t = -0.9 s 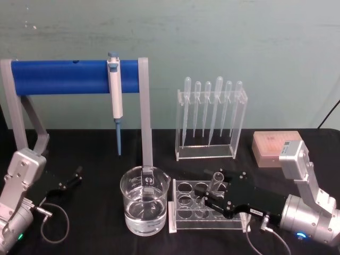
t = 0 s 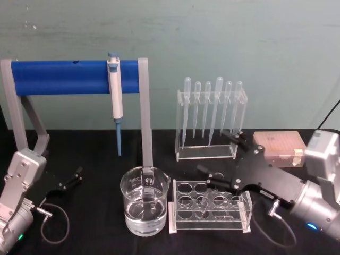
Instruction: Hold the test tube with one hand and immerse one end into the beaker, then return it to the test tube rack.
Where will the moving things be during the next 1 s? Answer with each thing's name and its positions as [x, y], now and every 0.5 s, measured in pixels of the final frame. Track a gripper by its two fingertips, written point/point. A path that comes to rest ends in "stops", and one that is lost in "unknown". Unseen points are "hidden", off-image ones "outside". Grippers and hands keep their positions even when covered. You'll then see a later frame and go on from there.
robot's right gripper: [200, 167]/[224, 134] [244, 147]/[278, 124] [265, 169]/[299, 159]

